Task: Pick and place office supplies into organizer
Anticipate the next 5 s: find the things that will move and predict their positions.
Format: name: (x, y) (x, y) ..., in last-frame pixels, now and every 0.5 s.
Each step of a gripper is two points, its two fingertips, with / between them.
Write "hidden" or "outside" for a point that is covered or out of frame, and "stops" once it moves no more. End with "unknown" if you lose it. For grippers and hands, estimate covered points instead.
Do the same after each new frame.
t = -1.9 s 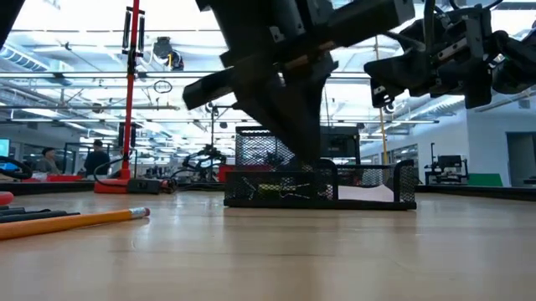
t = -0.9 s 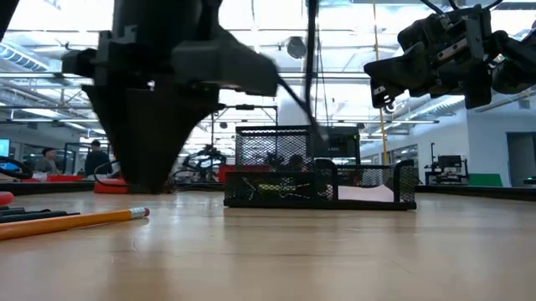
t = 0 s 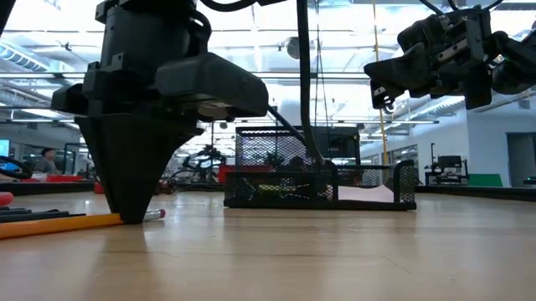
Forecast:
yellow pencil: (72, 223) (94, 221) (196, 93) (272, 42) (310, 59) (293, 89) (290, 114) (291, 138) (291, 143) stops
robot's left gripper: (119, 266)/(121, 267) (189, 220)/(190, 220) (277, 81)/(278, 80) outside (342, 13)/(342, 13) (313, 42)/(313, 41) (312, 104)/(313, 104) (313, 104)/(314, 103) (310, 67)/(316, 56) outside outside
robot's right gripper: (365, 68)/(364, 68) (365, 68)/(364, 68) (365, 68)/(364, 68) (365, 68)/(365, 68) (365, 70)/(365, 71) (366, 74)/(365, 74) (365, 74)/(365, 75) (365, 76)/(365, 76) (366, 75)/(365, 75) (369, 81)/(369, 81) (413, 29)/(413, 29)

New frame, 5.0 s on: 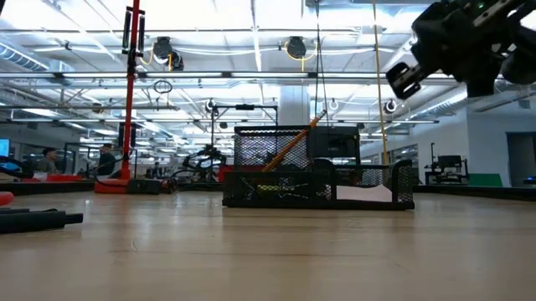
robot's right gripper: (413, 29)/(413, 29) (423, 12)/(423, 12) (424, 24)/(424, 25) outside outside outside outside outside outside outside outside

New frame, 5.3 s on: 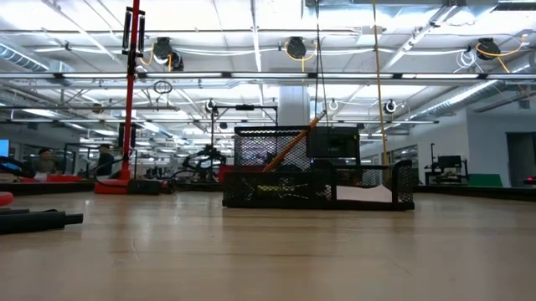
robot's right gripper: outside outside outside outside outside (424, 254)/(424, 254) outside outside outside outside outside

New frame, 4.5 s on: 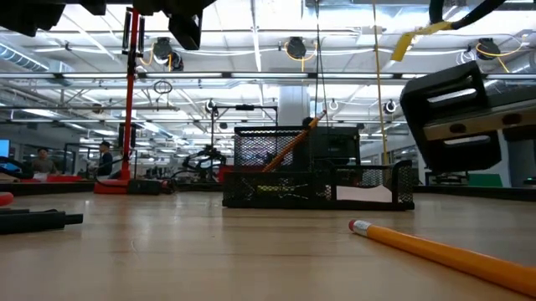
yellow pencil: (461, 258) (461, 258) (461, 258) (447, 268) (361, 267) (325, 268) (313, 268) stops
robot's left gripper: outside outside outside outside outside outside outside outside (331, 15)/(331, 15) (308, 59)/(308, 59) (292, 126)/(292, 126)
robot's right gripper: outside outside outside outside (357, 254)/(357, 254) (295, 228)/(295, 228) outside outside outside (496, 1)/(496, 1) (483, 12)/(483, 12)

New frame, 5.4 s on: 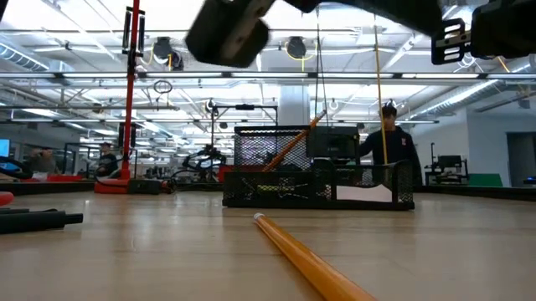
yellow pencil: (313, 268) (313, 268) (313, 268) (313, 268) (246, 259) (178, 249) (111, 240) (137, 233) (151, 229) (128, 237) (130, 239)
robot's left gripper: (426, 26)/(429, 23) (288, 108)/(342, 75) (247, 195)/(313, 173) (254, 242)/(306, 229) (198, 268)/(226, 268) (158, 278)/(165, 279) (171, 290)/(175, 292) (183, 292)/(184, 292) (248, 211)/(248, 211) (237, 216)/(239, 216) (241, 215)/(263, 214)
robot's right gripper: (481, 18)/(481, 18) (481, 18)/(481, 18) (480, 11)/(480, 11) (481, 14)/(481, 15) (492, 2)/(492, 2) stops

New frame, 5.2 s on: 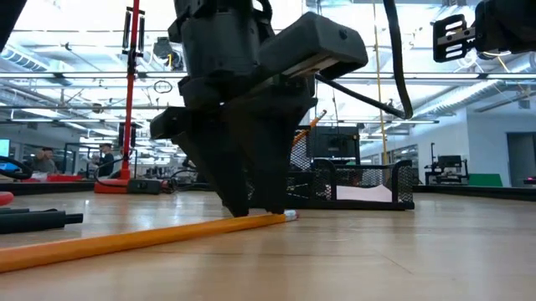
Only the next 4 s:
yellow pencil: (131, 240) (131, 240) (147, 241) (154, 242) (149, 242) (142, 239) (158, 233) (215, 210) (262, 101)
robot's left gripper: (244, 213)/(276, 211) (272, 233)/(295, 232) (327, 227)/(355, 221) (254, 249)/(273, 254) (194, 298)/outside (185, 299)/outside (222, 297)/(223, 298) (324, 200)/(325, 200) (339, 126)/(340, 126)
robot's right gripper: (491, 4)/(491, 4) (491, 5)/(491, 5) (491, 7)/(491, 7) (488, 14)/(488, 14) (478, 20)/(478, 20) (468, 27)/(468, 27) stops

